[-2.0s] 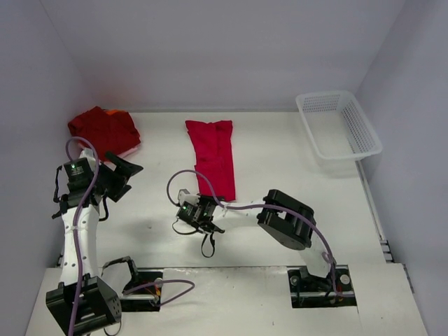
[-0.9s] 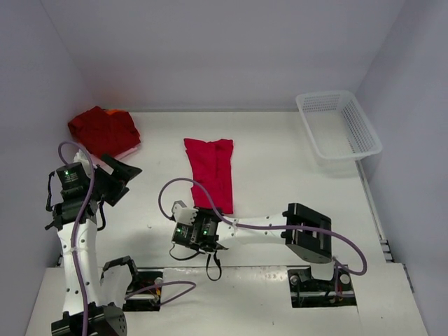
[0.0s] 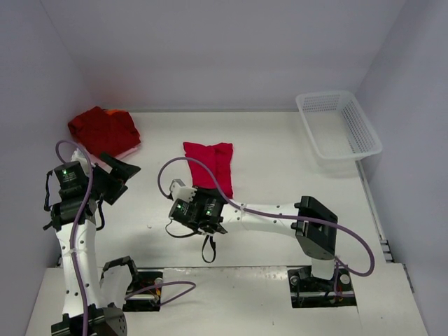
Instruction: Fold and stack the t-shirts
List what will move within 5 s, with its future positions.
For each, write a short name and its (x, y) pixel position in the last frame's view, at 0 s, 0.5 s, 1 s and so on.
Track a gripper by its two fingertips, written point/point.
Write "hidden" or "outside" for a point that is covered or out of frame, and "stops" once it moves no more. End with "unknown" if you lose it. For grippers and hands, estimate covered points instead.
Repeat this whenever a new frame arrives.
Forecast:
crimson t-shirt: (211, 171) (211, 170) (211, 169) (211, 168) (211, 168) (211, 167) (210, 164) (209, 160) (209, 160) (209, 159) (208, 156)
right gripper: (211, 190)/(214, 191) (211, 181)/(214, 181) (210, 171)/(213, 172) (210, 162)/(212, 163) (208, 155)/(211, 156) (207, 149)/(209, 150) (206, 144)/(208, 145) (205, 140)/(208, 141) (204, 139)/(207, 140) (204, 138)/(207, 139) (203, 135)/(206, 135)

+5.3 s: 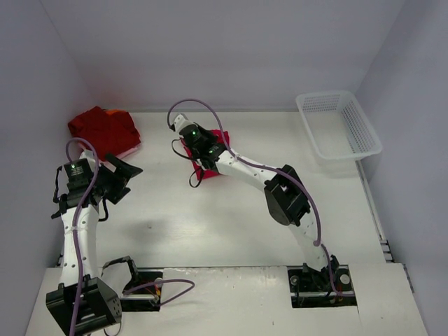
crimson t-shirt: (208, 153) (208, 153) (208, 153) (208, 153) (208, 154) (208, 154) (209, 154) (210, 154) (211, 153) (214, 151) (216, 148)
left gripper: (106, 154)/(143, 170) (107, 154)/(143, 170) (107, 154)/(143, 170) (107, 154)/(143, 169) (121, 144)/(155, 162) (161, 126)/(185, 149) (176, 120)/(196, 143) (187, 125)/(200, 141) (194, 137)/(200, 143) (204, 138)/(207, 140) (215, 132)/(217, 135)
right gripper: (203, 132)/(206, 133) (201, 132)/(206, 130) (192, 136)/(207, 125) (182, 140)/(208, 120) (183, 132)/(215, 110) (200, 117)/(237, 101) (212, 117)/(252, 103) (219, 119)/(258, 106) (221, 122)/(260, 109) (222, 123)/(261, 111) (223, 125)/(261, 113)

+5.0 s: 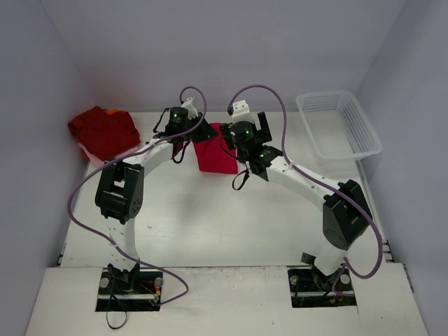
left gripper: (215, 132)/(217, 134) (216, 135)/(218, 138) (200, 114)/(214, 134) (179, 98)/(198, 119) (165, 100)/(185, 121) (170, 107)/(189, 129) (173, 108)/(193, 129) (203, 107)/(225, 128) (211, 110)/(232, 131) (207, 112)/(226, 133) (195, 111)/(214, 130)
right gripper: (223, 125)/(261, 113) (225, 132)/(262, 119) (229, 132)/(267, 120) (234, 132)/(274, 123) (239, 131)/(280, 125) (236, 130)/(276, 124) (231, 127)/(271, 121) (234, 125)/(272, 122) (237, 124)/(275, 121) (238, 125)/(277, 122) (239, 127)/(278, 124)

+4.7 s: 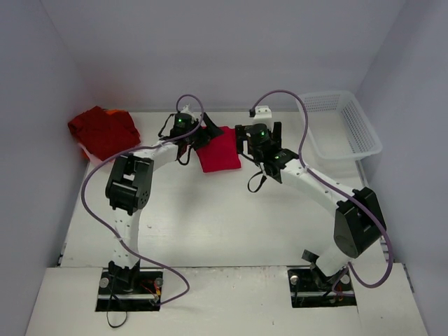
left gripper: (204, 113)/(223, 133) (194, 109)/(214, 128) (192, 109)/(212, 128) (189, 115)/(206, 135) (186, 120)/(202, 140) (184, 122)/(200, 142) (182, 124)/(199, 144) (182, 124)/(200, 142) (182, 123)/(203, 140) (184, 123)/(206, 138) (192, 130)/(207, 141)
right gripper: (239, 125)/(278, 122) (239, 127)/(278, 124) (238, 128)/(276, 126) (232, 128)/(270, 125) (221, 126)/(255, 121) (216, 129)/(248, 123) (214, 135)/(245, 126) stops

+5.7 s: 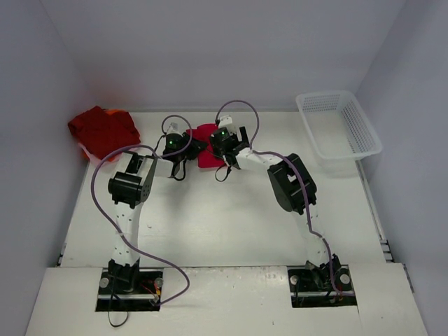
crimson t-shirt: (212, 146) (213, 147) (203, 149) (193, 148) (183, 139) (172, 128) (162, 117) (155, 104) (141, 103) (121, 101) (110, 99)
left gripper: (205, 143)/(207, 146) (205, 145)/(207, 147) (194, 146)/(196, 148) (185, 143)/(187, 145) (175, 133)/(177, 136) (165, 122)/(166, 124) (155, 110)/(156, 113) (148, 98)/(149, 101) (133, 96)/(134, 99) (112, 95)/(113, 98) (102, 93)/(102, 96)
right gripper: (211, 136)/(242, 127) (215, 136)/(246, 127) (233, 126)/(266, 119) (237, 127)/(271, 122) (234, 132)/(268, 127) (231, 137)/(265, 131) (229, 141)/(262, 136) (227, 145)/(260, 140) (225, 147)/(258, 141) stops

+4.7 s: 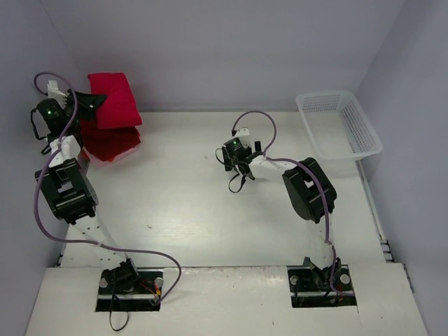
crimson t-shirt: (115, 101) (107, 99) (111, 108) (110, 118) (111, 125) (114, 130) (114, 130) (114, 130) (112, 131) (109, 131) (108, 131)
left gripper: (106, 94)/(106, 97) (99, 92)/(100, 95) (102, 102)/(103, 105) (102, 110)/(102, 113) (99, 115)/(100, 121) (95, 117)/(96, 132) (28, 85)/(68, 88) (91, 80)/(127, 88) (89, 86)/(123, 95) (79, 93)/(111, 102) (78, 94)/(109, 105)

